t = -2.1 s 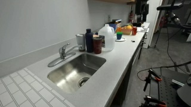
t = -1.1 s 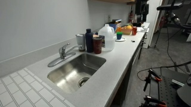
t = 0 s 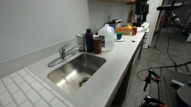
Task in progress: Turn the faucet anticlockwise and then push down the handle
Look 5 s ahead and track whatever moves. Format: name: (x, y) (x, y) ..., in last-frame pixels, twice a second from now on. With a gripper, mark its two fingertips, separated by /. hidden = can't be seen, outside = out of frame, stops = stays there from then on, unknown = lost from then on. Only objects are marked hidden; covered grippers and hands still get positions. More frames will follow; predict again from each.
gripper: (144, 22)/(139, 23) (144, 22)/(139, 23) (134, 18)/(128, 19) (121, 16)/(115, 18) (121, 16)/(115, 17) (118, 18)/(112, 19) (108, 22)/(102, 23) (98, 24)/(90, 26) (92, 30)/(84, 32) (92, 30)/(84, 33) (90, 33)/(81, 35)

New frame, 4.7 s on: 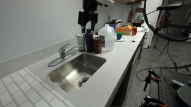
chrome faucet spout: (73, 48) (73, 48) (73, 48) (73, 48) (73, 48) (73, 48) (73, 47) (73, 46) (73, 45) stops
gripper: (92, 31)/(84, 33) (88, 34)/(80, 36) (82, 39)/(73, 41) (74, 46)/(64, 50) (72, 52)/(63, 57) (73, 51)/(63, 56) (75, 49)/(66, 53) (77, 47)/(68, 51) (77, 46)/(68, 50) (76, 45)/(68, 48) (75, 44)/(67, 47)

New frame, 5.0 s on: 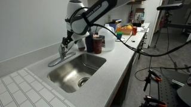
gripper: (75, 44)/(67, 47) (76, 43)/(68, 47) (80, 42)/(72, 45) (78, 34)/(68, 36) (70, 32)/(59, 34) (64, 37)/(53, 38) (64, 41)/(53, 43) (67, 42)/(57, 44) (69, 46)/(58, 48) (73, 49)/(63, 52) (73, 45)/(63, 48)

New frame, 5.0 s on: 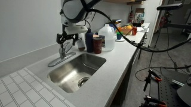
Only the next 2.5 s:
gripper: (73, 45)/(63, 48) (76, 34)/(65, 36) (85, 25)/(75, 26) (94, 23)/(86, 24) (98, 23)/(90, 24) (98, 23)/(91, 24)

